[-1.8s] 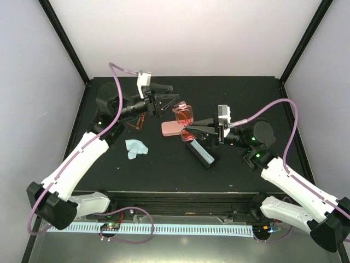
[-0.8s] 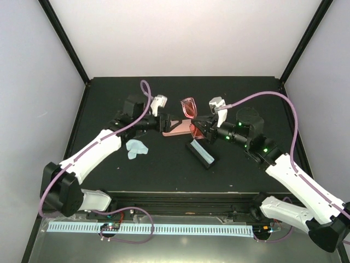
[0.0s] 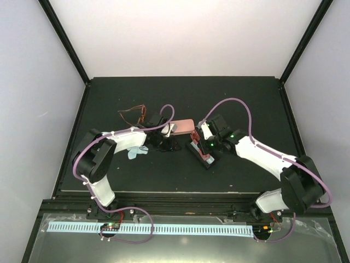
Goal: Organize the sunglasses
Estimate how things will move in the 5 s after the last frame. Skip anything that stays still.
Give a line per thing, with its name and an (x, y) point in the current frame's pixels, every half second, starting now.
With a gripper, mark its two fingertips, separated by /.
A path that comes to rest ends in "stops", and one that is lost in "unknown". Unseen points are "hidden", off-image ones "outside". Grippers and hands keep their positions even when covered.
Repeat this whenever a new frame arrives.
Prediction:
red translucent sunglasses: (200, 145) (202, 148) (203, 150) (203, 150) (203, 150) (202, 152) (202, 152) (201, 152) (201, 152) (201, 152) hidden
robot's left gripper: (176, 150)/(181, 149) (182, 148)/(185, 148) (183, 148)/(187, 148) (185, 147)/(189, 147) (185, 148)/(189, 148) (187, 149)/(190, 149) (186, 150)/(190, 150) (186, 151)/(191, 151) (187, 152)/(191, 152) stops
robot's right gripper: (199, 145)/(199, 145) (200, 148)/(200, 148) (201, 149)/(201, 149) (202, 149)/(202, 149) (201, 150)/(201, 150) (196, 152)/(200, 151) (200, 150)/(203, 149) (201, 150)/(201, 150) (198, 150)/(200, 150) (209, 141)/(213, 141) (209, 152)/(215, 152)

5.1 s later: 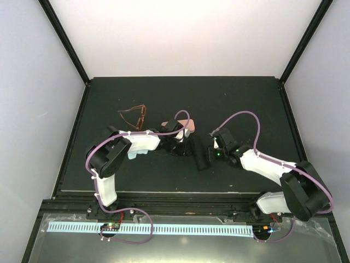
black glasses case: (200, 153) (201, 152) (202, 152) (205, 149) (214, 140) (224, 130) stops
robot's left gripper: (188, 154)/(192, 154) (187, 154)/(191, 154) (176, 146)/(181, 146) (172, 146)/(177, 146) (171, 147)/(177, 147) (170, 146)/(175, 146) (165, 142)/(171, 142) (151, 138)/(160, 137) (148, 142)/(158, 140) stops
robot's right gripper: (205, 153)/(212, 152) (198, 155)/(207, 154) (200, 152)/(210, 150) (199, 155)/(210, 152) (211, 144)/(220, 145) (222, 130)/(231, 132) (219, 122)/(232, 124) (187, 116)/(200, 115) (171, 120)/(182, 119) (174, 136)/(187, 131) (174, 139)/(187, 133)

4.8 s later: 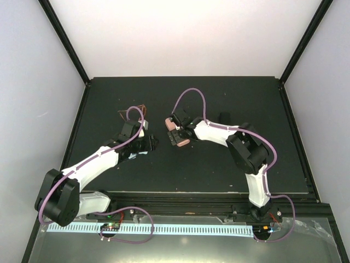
pink glasses case: (177, 132) (178, 131) (176, 120) (172, 124) (173, 122) (173, 121) (175, 127) (179, 139) (181, 144) stops
robot's left gripper: (148, 143)/(158, 141) (148, 142)/(158, 141) (147, 133)/(158, 131) (161, 126)/(167, 126) (163, 124)/(167, 125) (159, 127)/(165, 127) (153, 132)/(163, 130) (148, 137)/(160, 135) (149, 138)/(160, 136) (144, 137)/(156, 135) (124, 138)/(136, 133)
robot's right gripper: (172, 138)/(186, 131) (176, 138)/(187, 134) (178, 125)/(189, 123) (173, 132)/(179, 132) (175, 132)/(180, 133) (179, 128)/(184, 128) (178, 133)/(184, 134) (182, 144)/(189, 147) (182, 144)/(192, 146) (181, 138)/(194, 135) (157, 159)/(163, 156)

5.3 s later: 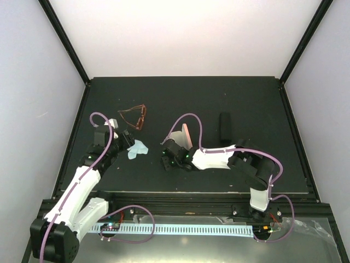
pink glasses case: (180, 142) (186, 137) (191, 133) stops
light blue cleaning cloth: (136, 148) (136, 148) (136, 148) (136, 148) (136, 148) (142, 147) (153, 149) (158, 150) (158, 150) (158, 152) (160, 165)
robot's left gripper: (121, 139)/(133, 133) (123, 140)/(134, 134) (120, 142)/(132, 136) (122, 150)/(130, 145) (129, 143)/(130, 143) (139, 138)/(139, 138) (153, 142)/(154, 141) (154, 143)/(154, 143) (154, 143)/(154, 143) (153, 144)/(153, 144) (153, 148)/(154, 147)
robot's right gripper: (162, 162)/(170, 159) (174, 151)/(186, 149) (179, 148)/(190, 147) (168, 158)/(176, 155) (168, 157)/(176, 155) (169, 152)/(177, 150) (165, 158)/(175, 153) (159, 159)/(169, 152) (155, 158)/(167, 149) (165, 153)/(165, 153) (160, 172)/(160, 172)

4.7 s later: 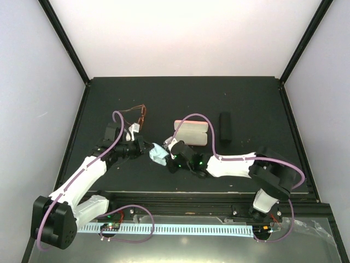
light blue cleaning cloth: (159, 155) (160, 174) (167, 176) (175, 175) (177, 173) (179, 170) stops
robot's left gripper: (153, 146)/(153, 146) (153, 151)/(155, 151) (157, 155)/(160, 153) (162, 160)/(166, 159) (169, 169)/(172, 169) (170, 177)/(172, 176) (164, 169)/(165, 169) (169, 164)/(170, 164) (167, 169)/(168, 169) (172, 167)/(174, 167) (179, 169)/(181, 169)
robot's right gripper: (165, 158)/(165, 158) (161, 179)/(161, 179) (173, 179)/(173, 179) (187, 175)/(190, 174) (191, 170)/(201, 166) (189, 163)/(193, 161) (189, 154)/(190, 153) (188, 163)/(194, 161) (184, 172)/(188, 170) (187, 172)/(189, 172) (185, 176)/(187, 175)

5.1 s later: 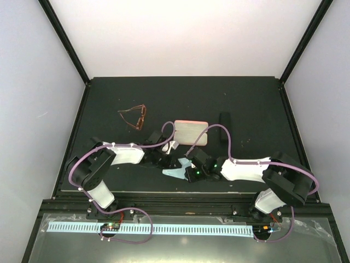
robot's left gripper: (179, 167)/(181, 167) (172, 155)/(173, 155) (184, 167)/(186, 167) (181, 160)/(183, 160) (168, 143)/(172, 144) (174, 165)/(177, 165) (174, 171)/(176, 171) (170, 163)/(177, 163) (166, 152)/(173, 153) (170, 152)/(174, 153) (174, 152)/(176, 152)
robot's right gripper: (185, 176)/(187, 175) (189, 176)/(190, 176) (189, 176)/(190, 176) (190, 176)/(191, 176) (193, 176)/(194, 176) (187, 167)/(189, 166) (186, 159)/(188, 159) (192, 150)/(200, 148) (196, 153)/(201, 152) (196, 155)/(198, 155) (196, 155)/(196, 155)

